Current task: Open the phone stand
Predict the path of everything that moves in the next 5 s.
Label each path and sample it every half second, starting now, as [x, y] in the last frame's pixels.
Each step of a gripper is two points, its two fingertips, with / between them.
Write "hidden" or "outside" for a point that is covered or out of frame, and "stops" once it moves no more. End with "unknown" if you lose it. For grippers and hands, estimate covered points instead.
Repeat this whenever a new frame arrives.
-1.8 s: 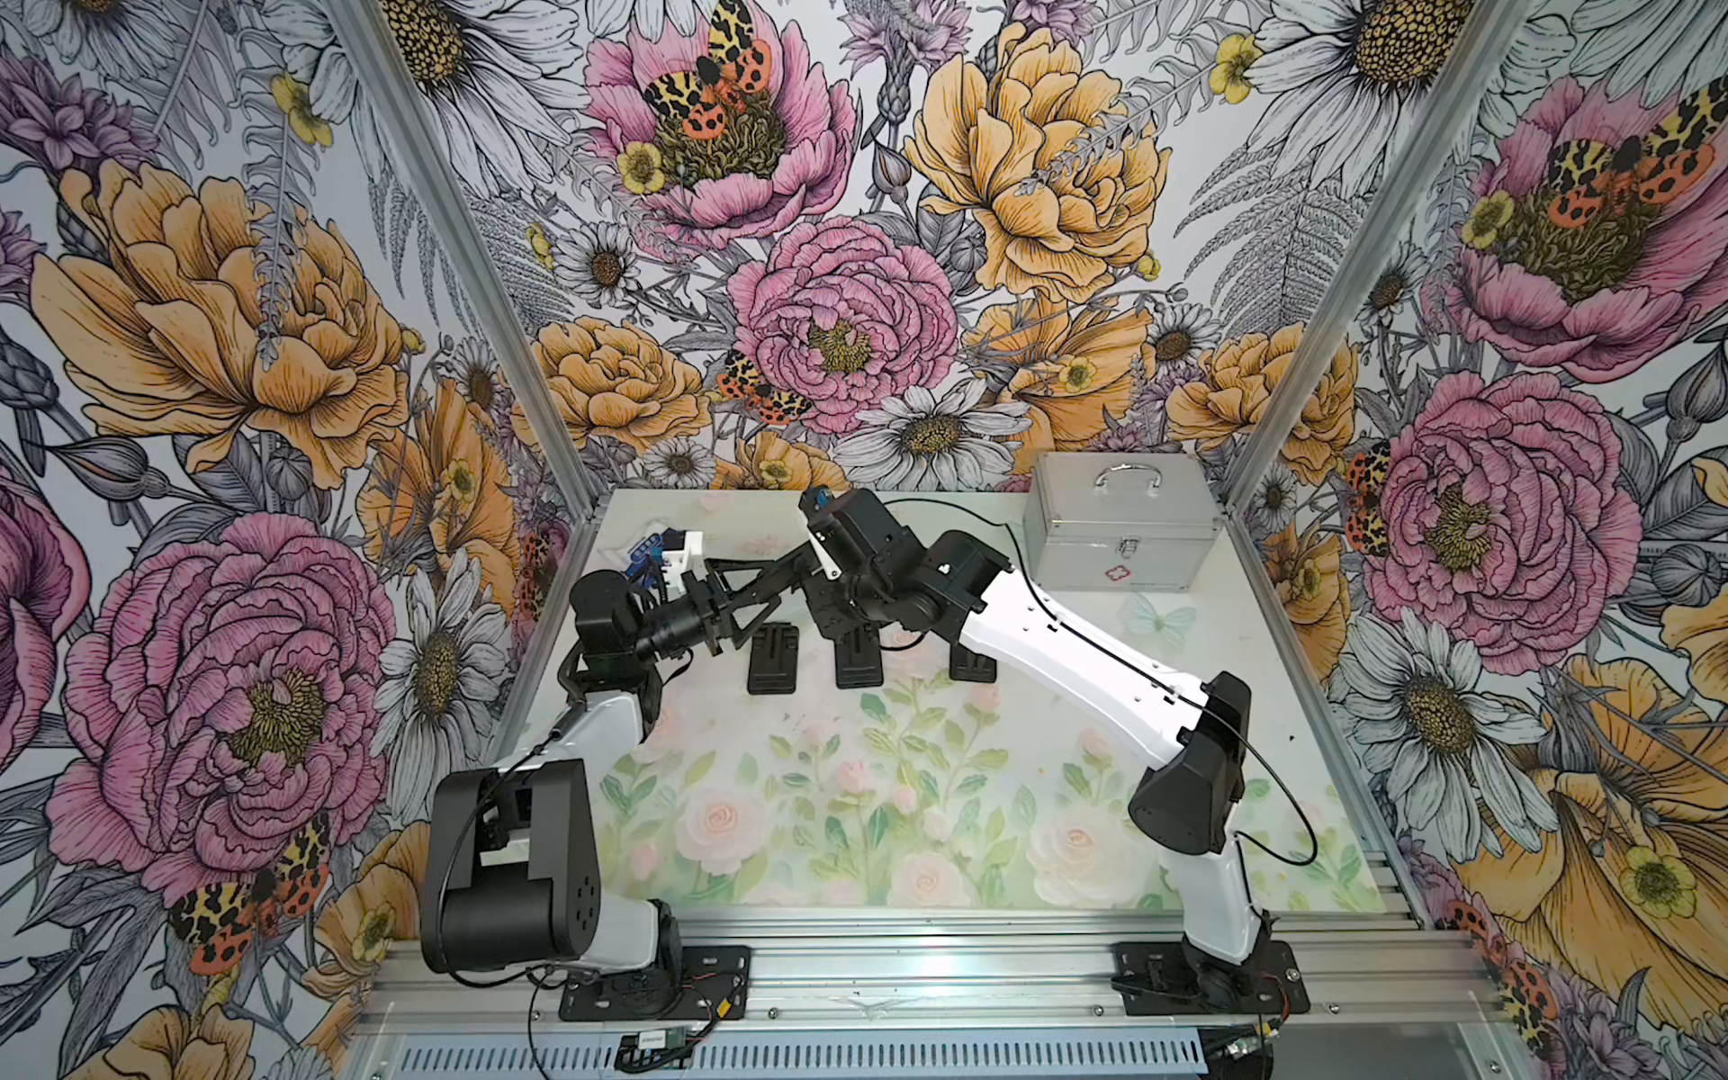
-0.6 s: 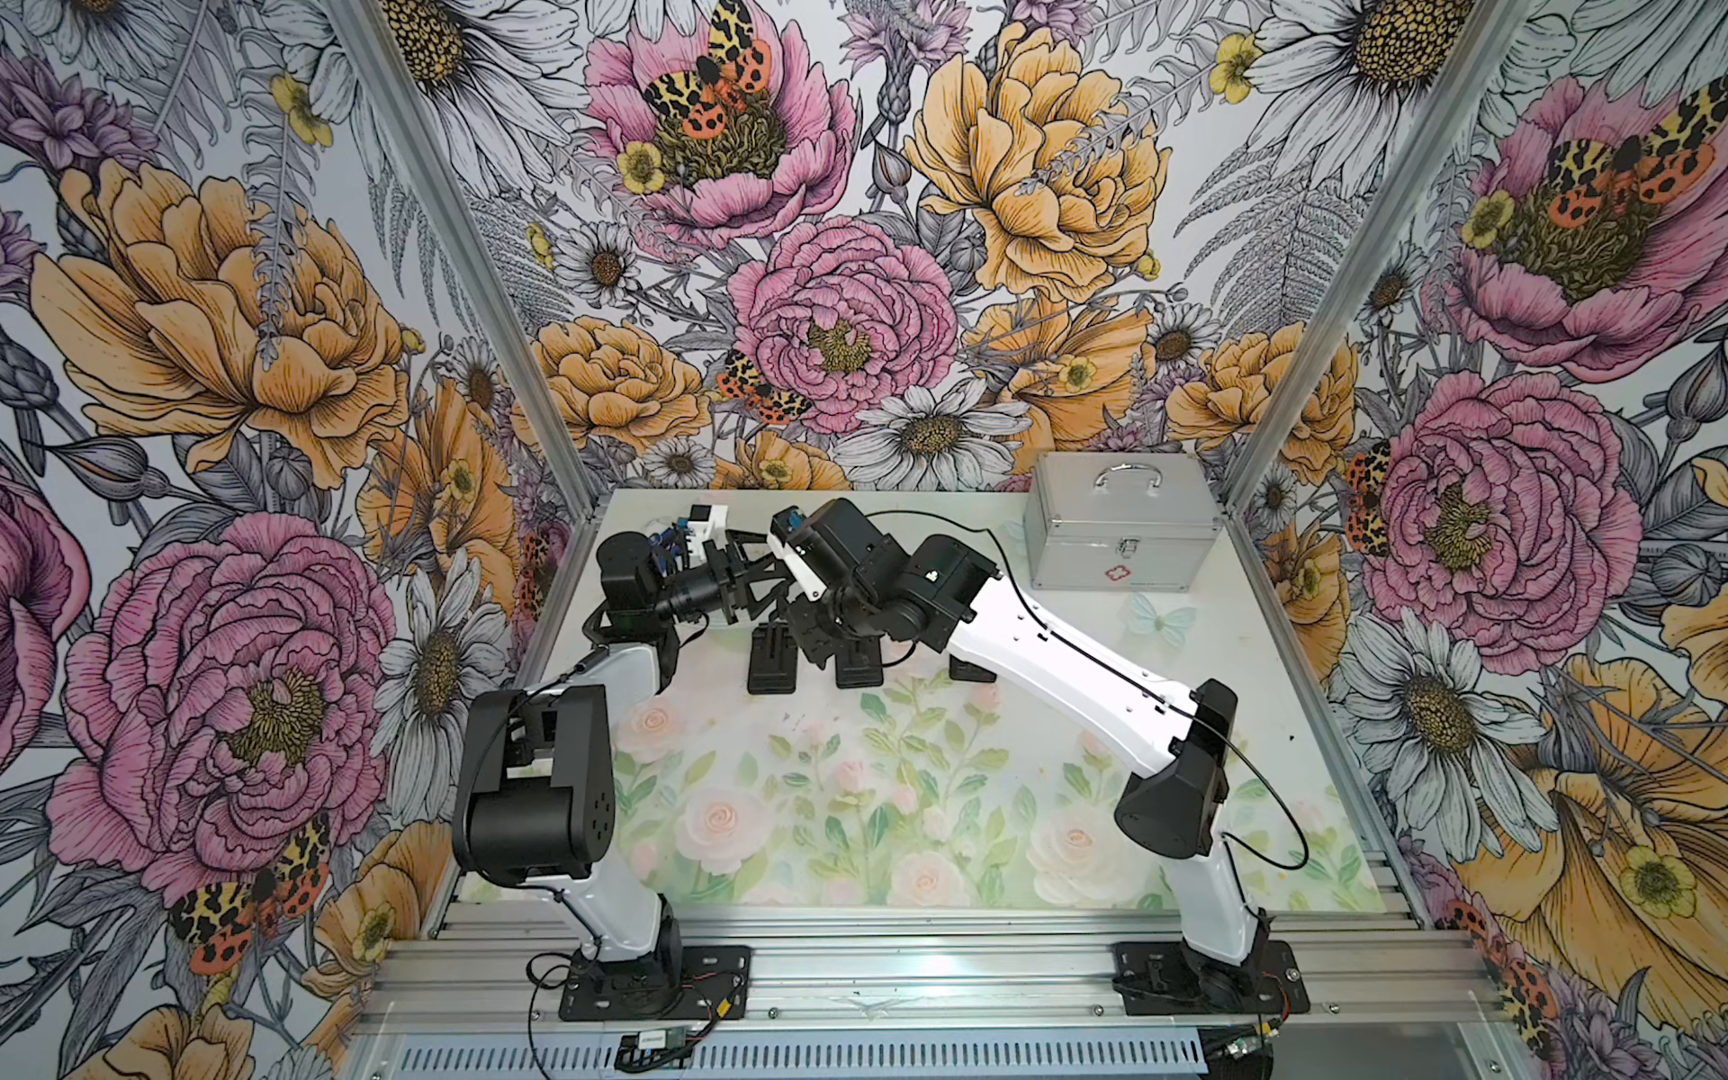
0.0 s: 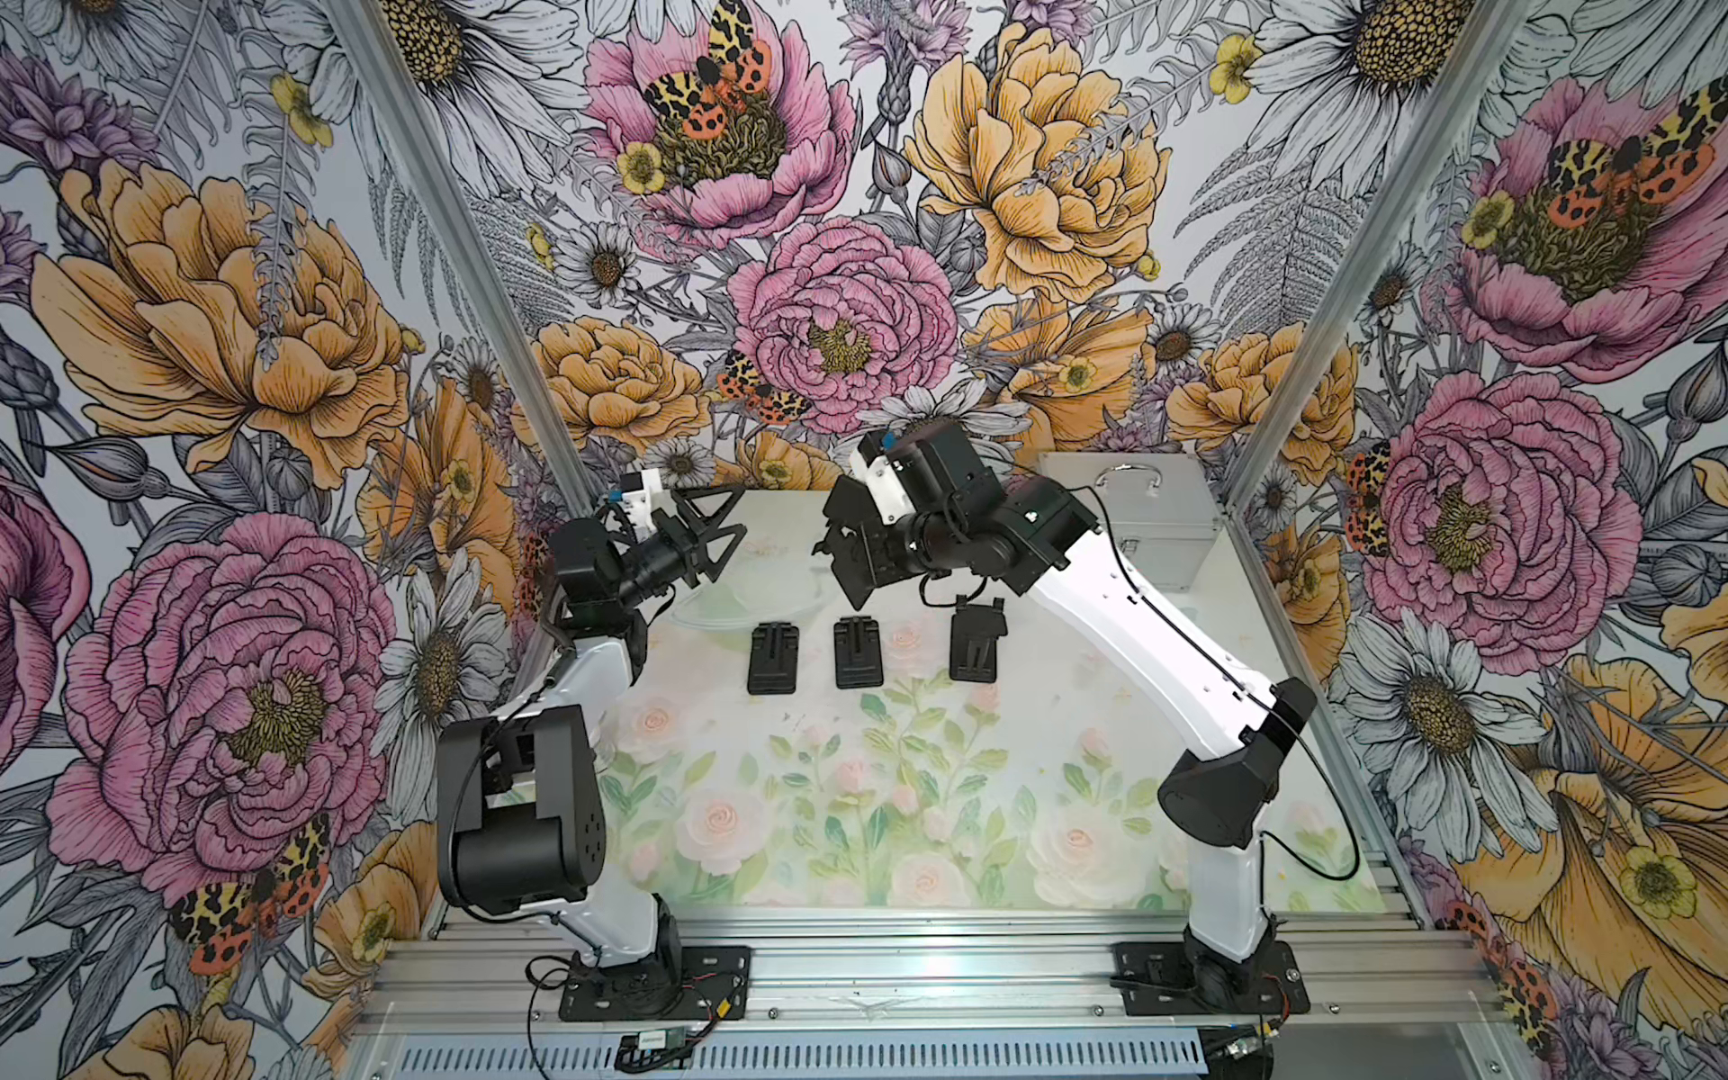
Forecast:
black folding phone stand: [851, 540] [996, 497] [1085, 556] [1085, 624] [1086, 661] [1088, 670] [1088, 672] [1104, 662] [1118, 653] stops
robot's left gripper: [744, 527]/[741, 488] [737, 577]/[740, 539] [759, 624]/[771, 586] [735, 677]/[765, 638] [736, 697]/[769, 656] [737, 698]/[771, 656] [736, 697]/[771, 655] [733, 679]/[769, 637] [729, 645]/[768, 604] [698, 628]/[749, 589] [647, 682]/[709, 636]
robot's right gripper: [854, 553]/[857, 552] [992, 499]/[996, 501] [1083, 551]/[1085, 554] [1098, 625]/[1098, 629] [1103, 652]/[1102, 656] [1107, 657]/[1106, 661] [1117, 651]/[1112, 660] [1146, 598]/[1127, 639] [1136, 508]/[1145, 556] [973, 476]/[1019, 501] [835, 559]/[890, 551]

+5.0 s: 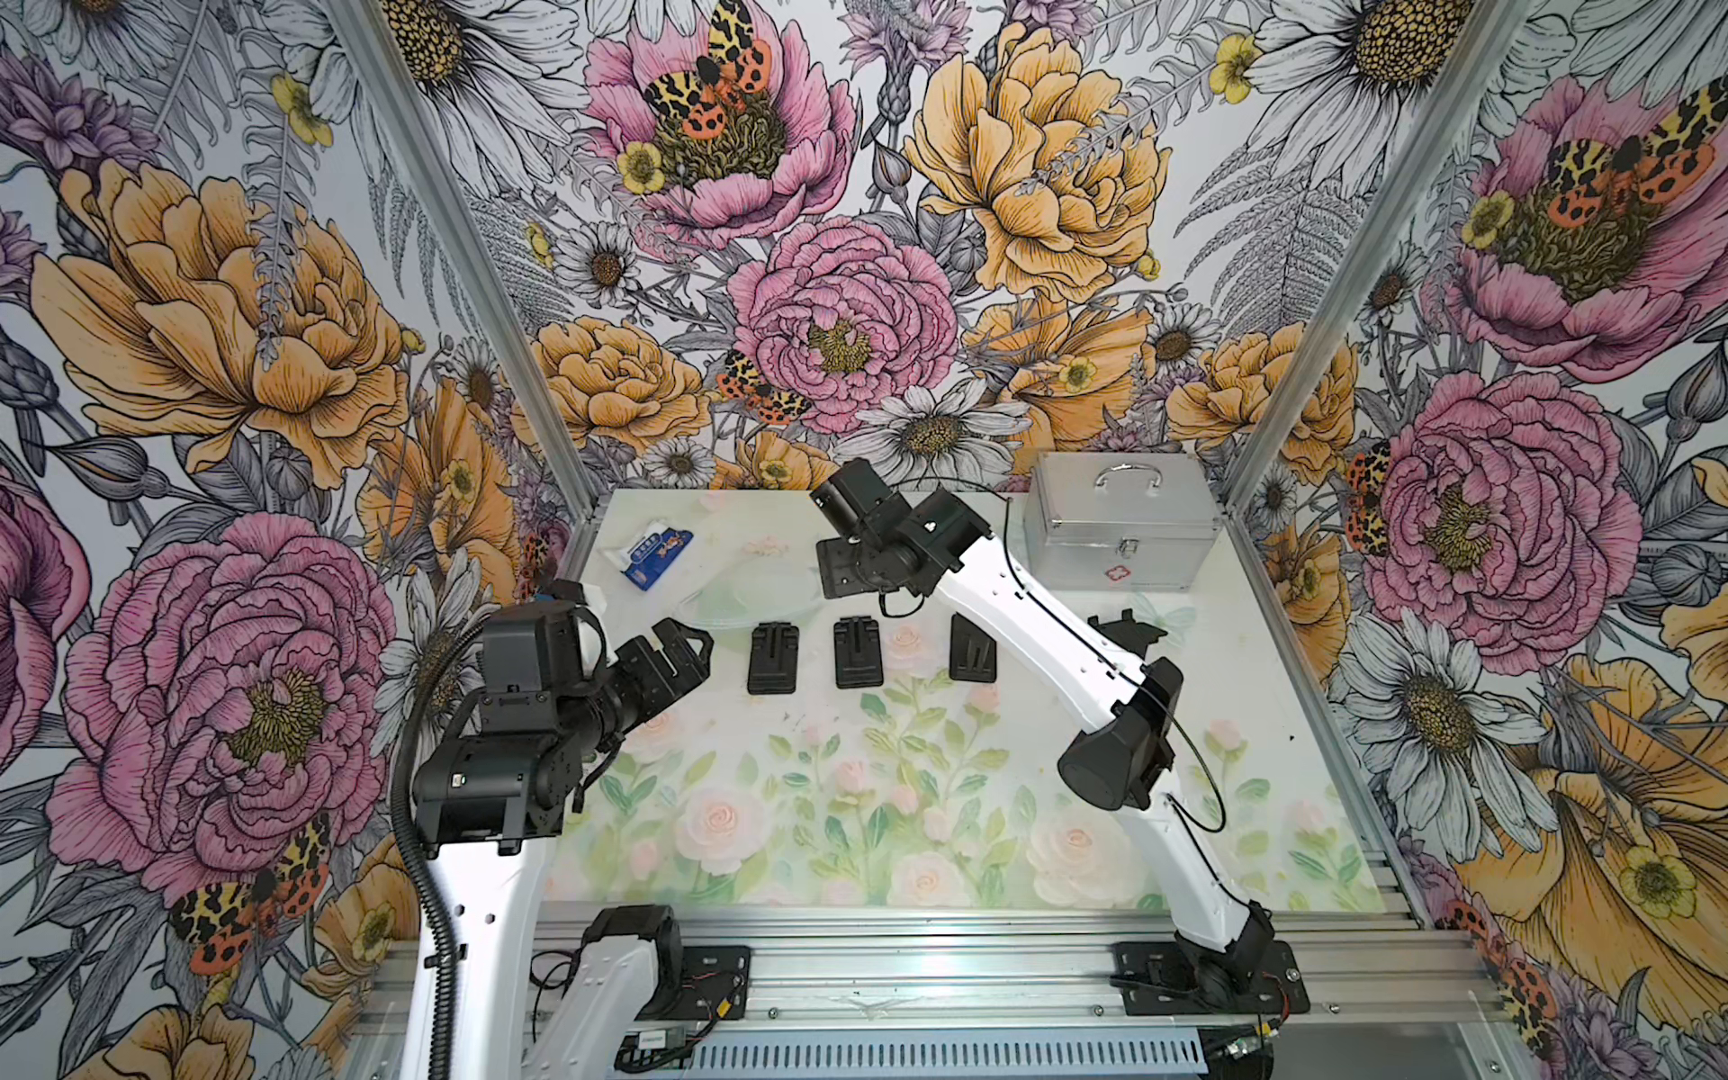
black folding phone stand: [859, 651] [859, 651] [859, 651] [859, 651] [859, 651] [859, 651] [860, 647] [872, 591] [907, 546] [948, 554] [957, 558]
robot's left gripper: [646, 685]/[708, 639] [647, 710]/[711, 664] [652, 727]/[717, 682] [653, 729]/[718, 684] [657, 729]/[721, 685] [658, 731]/[722, 687] [658, 714]/[721, 669] [670, 645]/[730, 600] [763, 569]/[822, 536] [812, 563]/[857, 528] [865, 587]/[883, 545]
robot's right gripper: [834, 568]/[888, 558] [840, 616]/[884, 602] [842, 638]/[877, 630] [844, 650]/[873, 643] [842, 652]/[871, 645] [847, 647]/[864, 644] [851, 645]/[867, 642] [863, 582]/[881, 582] [906, 536]/[923, 541] [954, 544]/[966, 555] [964, 549]/[969, 563]

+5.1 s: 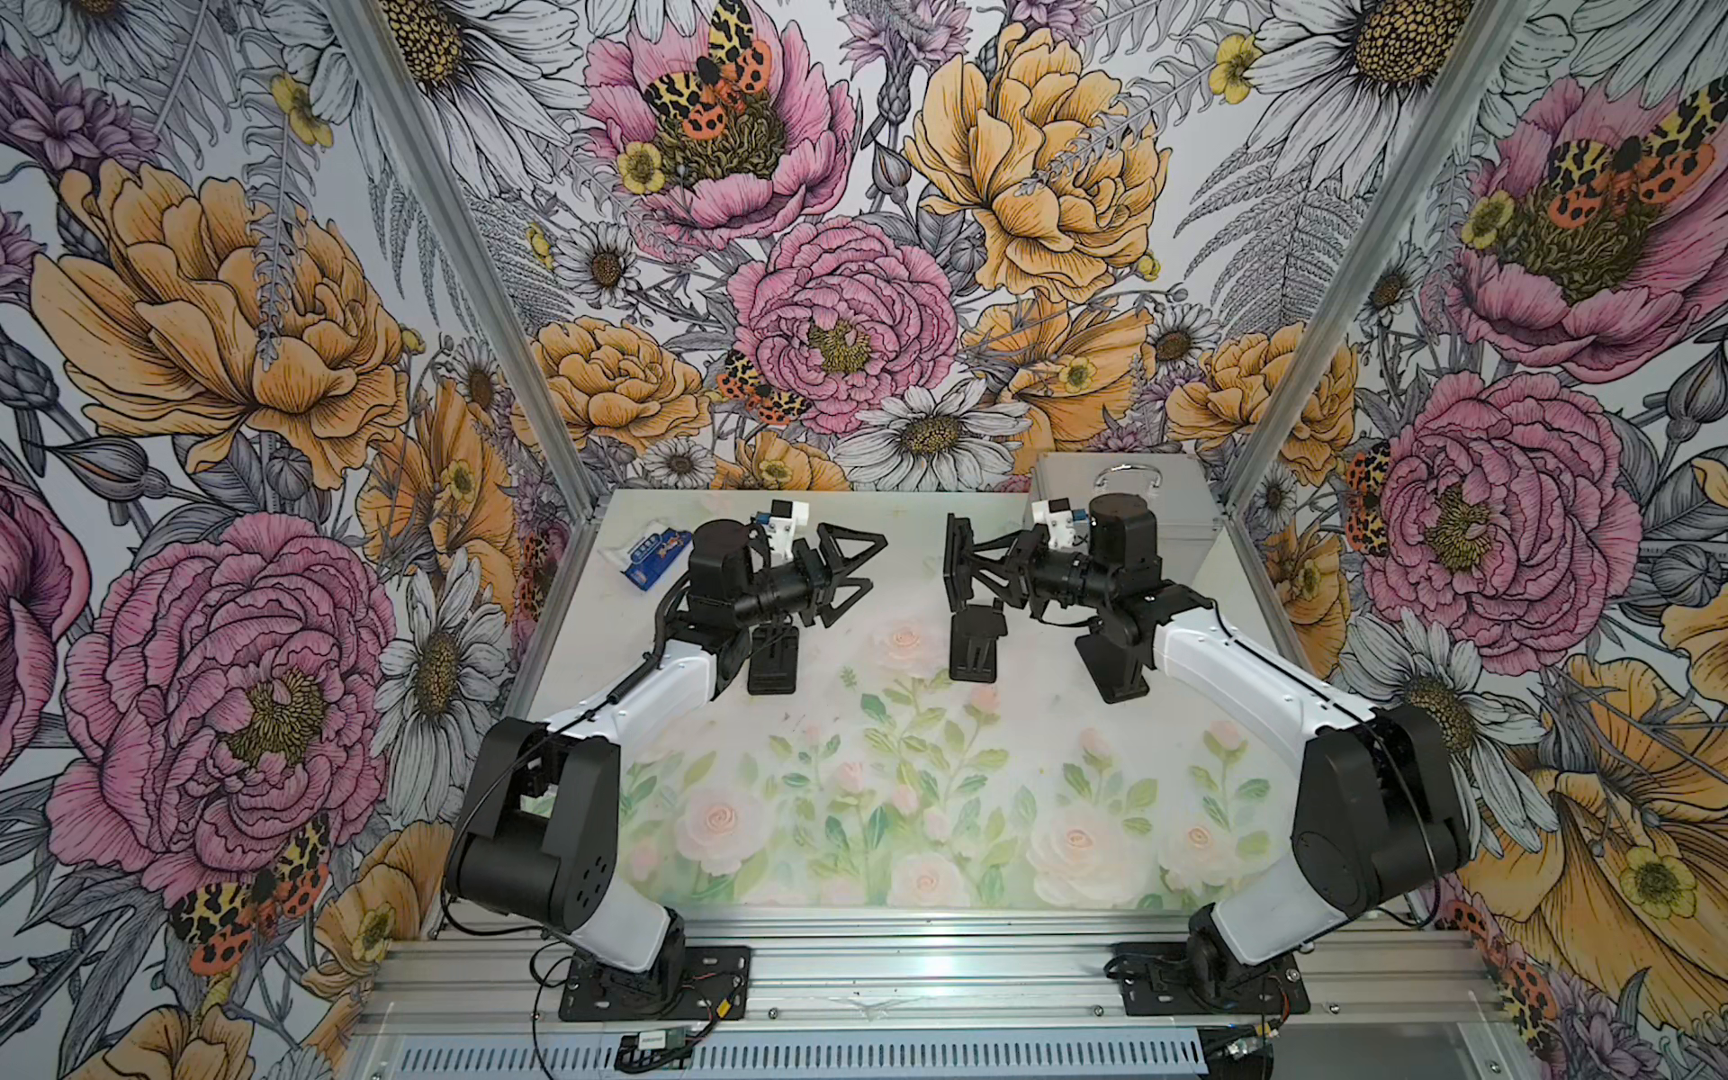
black folding phone stand: [959, 559] [951, 536] [918, 551] [910, 548] [904, 551] [902, 551] [898, 552] [892, 553] stops
robot's left gripper: [872, 583]/[886, 542] [898, 585]/[904, 545] [908, 595]/[913, 555] [906, 601]/[912, 561] [903, 601]/[908, 566] [895, 601]/[900, 562] [890, 592]/[893, 555] [885, 590]/[887, 552] stops
robot's right gripper: [963, 551]/[967, 566] [956, 525]/[957, 540] [924, 541]/[925, 556] [914, 539]/[916, 554] [911, 540]/[912, 554] [908, 542]/[909, 556] [902, 545]/[904, 559] [895, 545]/[896, 560] [891, 544]/[892, 559] stops

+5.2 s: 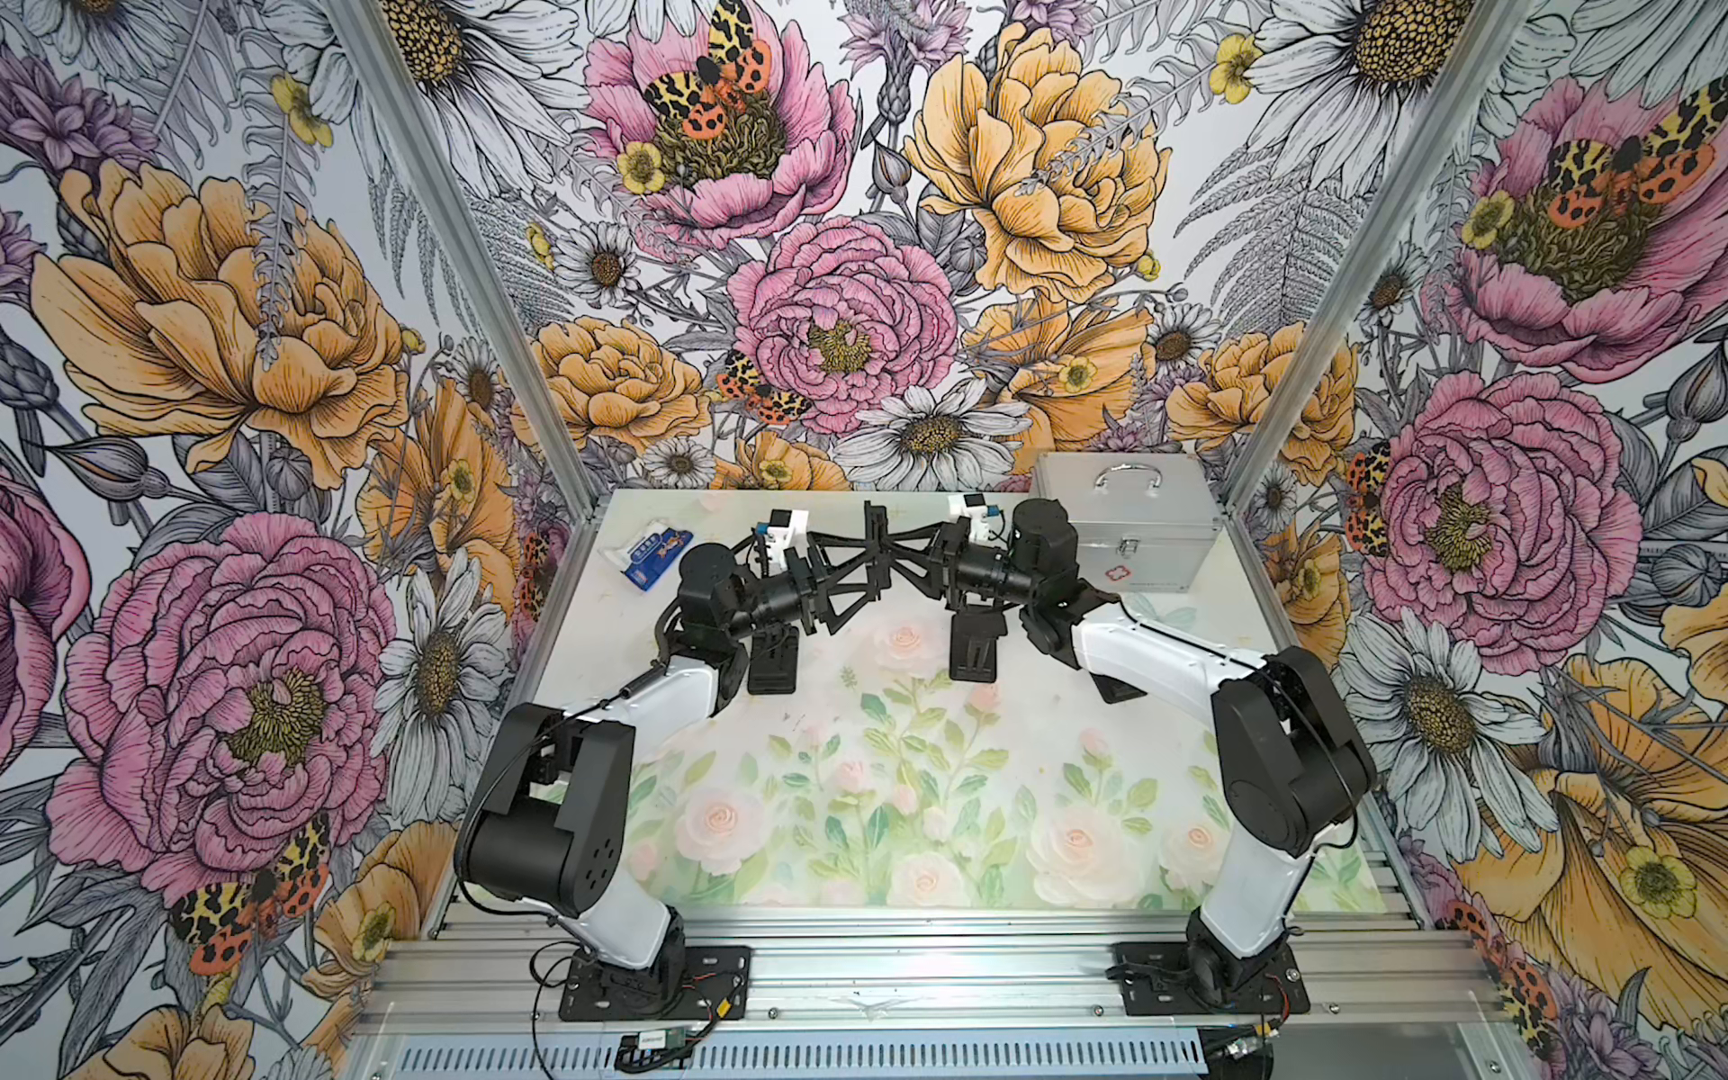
black folding phone stand: [877, 551] [877, 545] [875, 543] [860, 538] [856, 537] [853, 532] [851, 535] [853, 543] [846, 545] [816, 534] [824, 536]
robot's left gripper: [877, 588]/[878, 547] [876, 585]/[876, 553] [866, 585]/[865, 552] [847, 578]/[846, 546] [844, 576]/[842, 544] [844, 573]/[842, 541] [839, 572]/[836, 540] [835, 578]/[832, 545] [829, 578]/[825, 546] [797, 566]/[792, 534] [803, 570]/[799, 537]
robot's right gripper: [881, 541]/[883, 555] [881, 539]/[883, 553] [883, 538]/[884, 552] [889, 538]/[890, 551] [869, 526]/[871, 551] [852, 542]/[855, 558] [848, 543]/[850, 557] [856, 550]/[859, 564] [869, 559]/[872, 573] [906, 539]/[907, 540] [901, 499]/[915, 517]

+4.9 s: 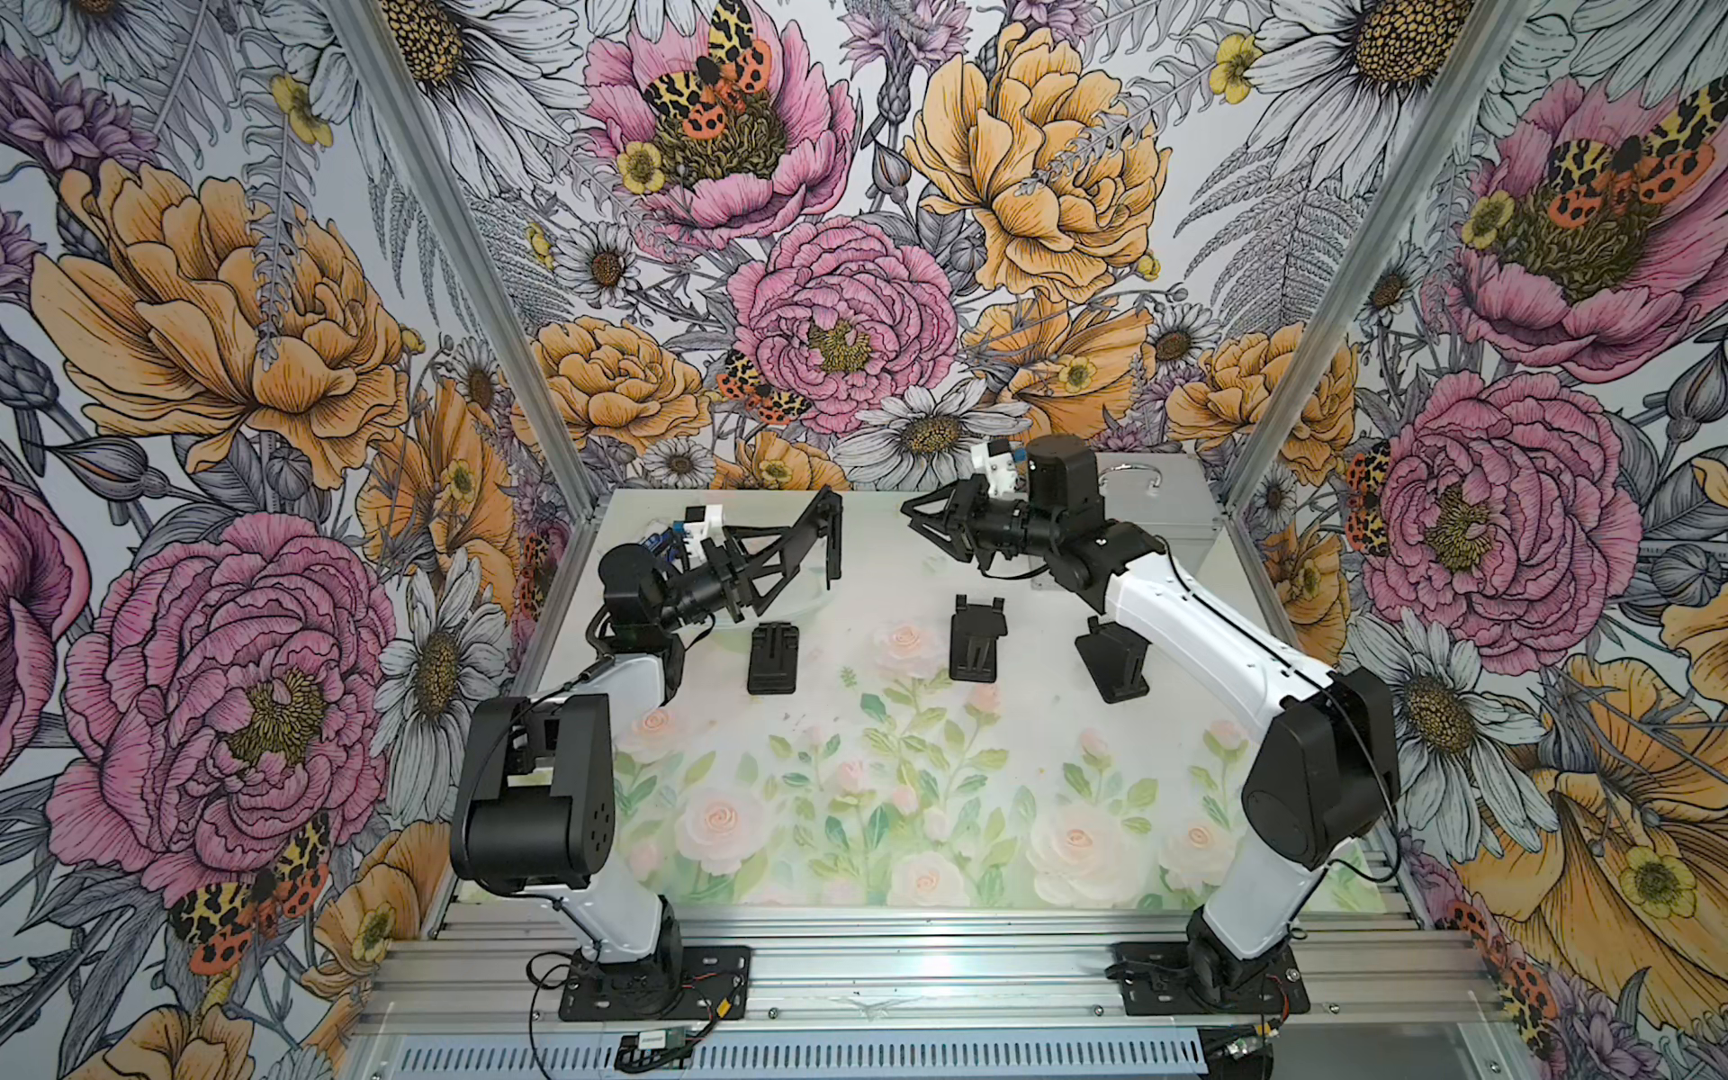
black folding phone stand: [818, 532] [846, 552] [854, 569] [869, 575] [877, 578] [880, 570] [880, 548] [875, 567] [855, 586] [843, 594] [851, 573]
robot's left gripper: [800, 566]/[794, 534] [819, 581]/[824, 549] [824, 597]/[835, 566] [835, 603]/[848, 572] [843, 603]/[857, 572] [847, 601]/[861, 570] [841, 573]/[854, 544] [833, 550]/[845, 521] [836, 549]/[847, 520] [840, 547]/[851, 517] [785, 512]/[801, 472]
robot's right gripper: [901, 509]/[909, 525] [874, 540]/[901, 547] [880, 556]/[909, 558] [870, 569]/[897, 570] [876, 575]/[890, 575] [884, 568]/[887, 568] [883, 551]/[886, 551] [871, 567]/[874, 567] [848, 599]/[851, 597] stops

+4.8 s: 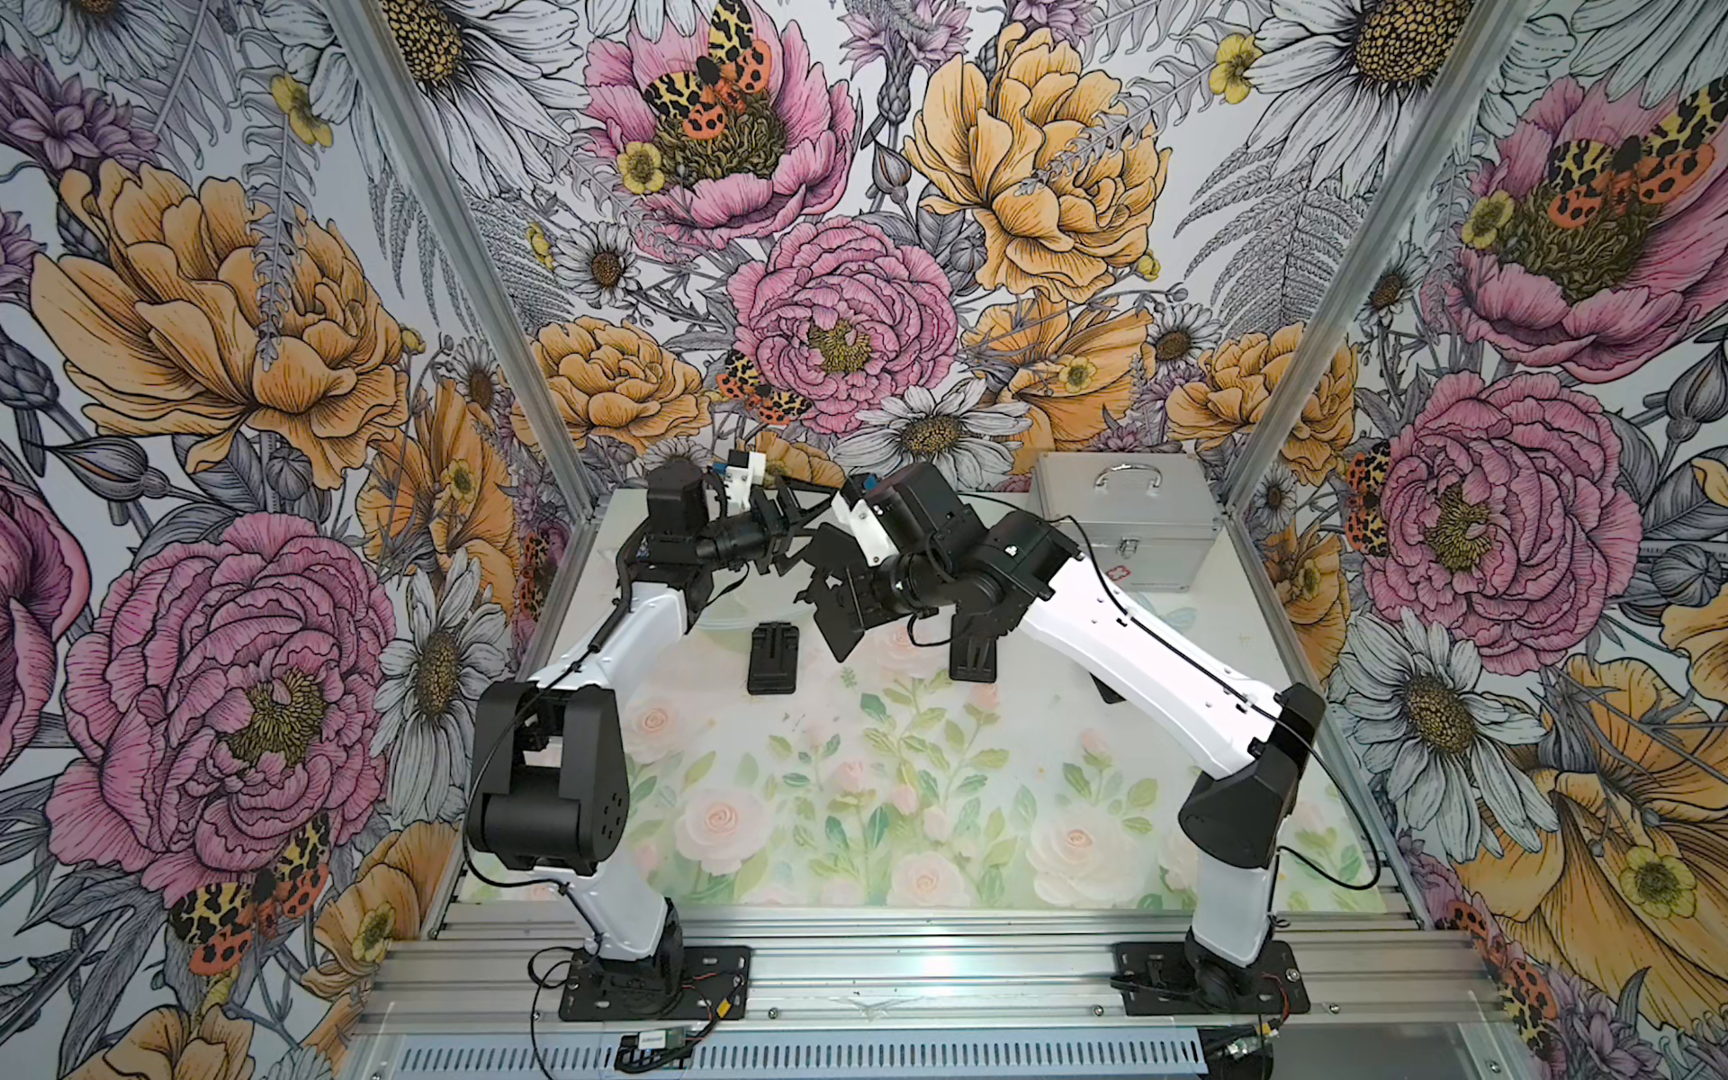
black folding phone stand: [837, 594] [872, 543] [874, 586] [872, 610] [886, 643] [878, 679] [873, 710] [876, 709] stops
robot's left gripper: [824, 533]/[839, 494] [754, 514]/[776, 476] [732, 572]/[768, 532] [734, 626]/[774, 586] [738, 628]/[778, 589] [747, 635]/[788, 596] [750, 637]/[793, 599] [751, 637]/[794, 600] [748, 639]/[793, 601] [740, 617]/[792, 581] [770, 603]/[819, 591]
robot's right gripper: [840, 597]/[843, 596] [876, 543]/[879, 543] [867, 569]/[868, 571] [882, 595]/[883, 598] [900, 626]/[901, 628] [898, 696]/[898, 699] [893, 693]/[892, 696] [894, 677]/[890, 699] [901, 624]/[904, 671] [894, 596]/[925, 648] [899, 586]/[940, 628]

